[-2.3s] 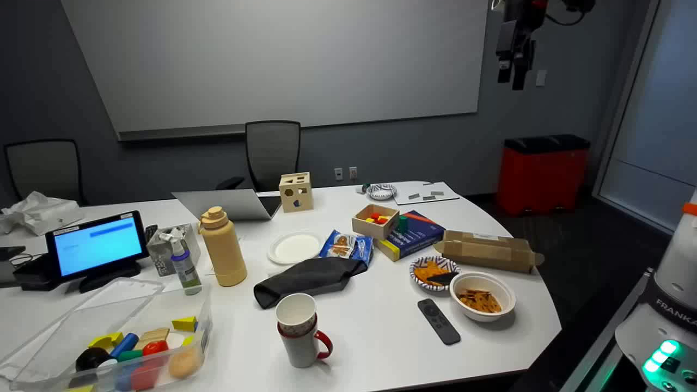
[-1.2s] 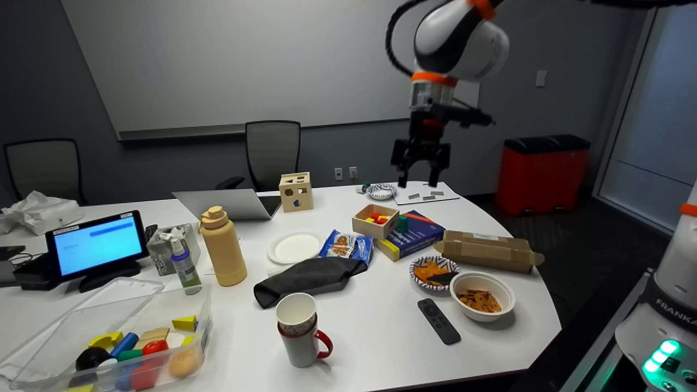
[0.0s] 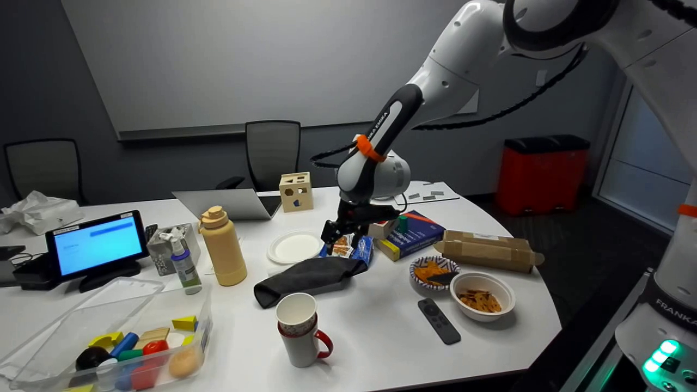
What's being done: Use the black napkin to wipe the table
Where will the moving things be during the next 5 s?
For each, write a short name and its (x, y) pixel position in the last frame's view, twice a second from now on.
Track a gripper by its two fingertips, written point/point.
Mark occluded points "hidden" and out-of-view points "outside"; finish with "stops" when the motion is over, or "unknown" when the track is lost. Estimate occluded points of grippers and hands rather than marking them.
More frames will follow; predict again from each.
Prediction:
black napkin: (308, 279) (308, 279) (308, 279) (308, 276) (302, 273) (297, 263) (344, 268) (385, 293) (407, 327) (390, 326) (376, 302)
gripper: (353, 248)/(330, 254) (336, 263)/(315, 273) (326, 274)/(311, 283) (319, 276)/(315, 278) (314, 270)/(312, 271) (303, 246)/(301, 247) (338, 250)/(337, 252) (400, 272)/(398, 273) (420, 313)/(418, 314) (398, 317)/(396, 318) (375, 285)/(373, 285)

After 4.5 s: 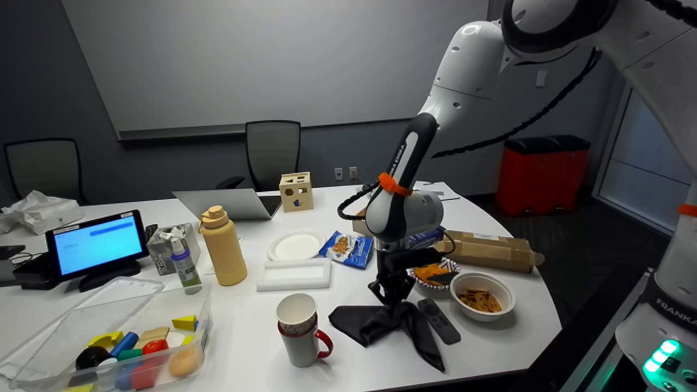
black napkin: (389, 326) (375, 300) (389, 305) (377, 335) (367, 330) (366, 306) (379, 311) (380, 346) (369, 341) (362, 303) (370, 312)
gripper: (396, 316)/(393, 316) (376, 284)/(374, 284) (398, 303)/(396, 303) (388, 341)/(385, 342) (370, 327)/(368, 328) (370, 294)/(368, 295) (390, 304)/(388, 305) (390, 343)/(388, 343) (374, 333)/(371, 334) (370, 296)/(367, 297) (383, 290)/(381, 291)

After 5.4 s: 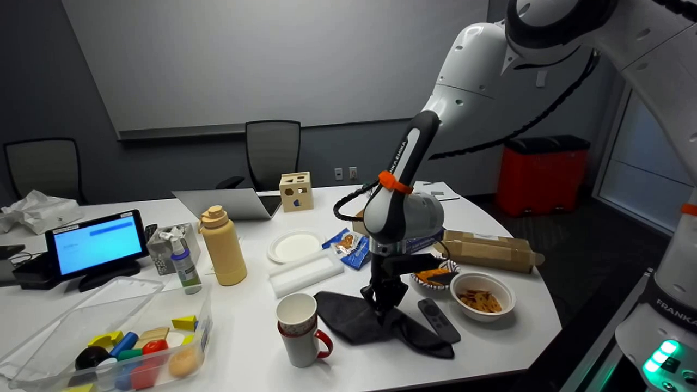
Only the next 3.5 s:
black napkin: (378, 322) (362, 343) (354, 323) (358, 303) (367, 309) (363, 315) (344, 299) (329, 286)
gripper: (385, 323)/(383, 323) (367, 336)/(365, 337) (349, 311)/(347, 312) (360, 287)/(359, 287) (379, 309)/(377, 310) (358, 287)/(356, 287) (316, 251)/(313, 251) (320, 257)/(308, 258)

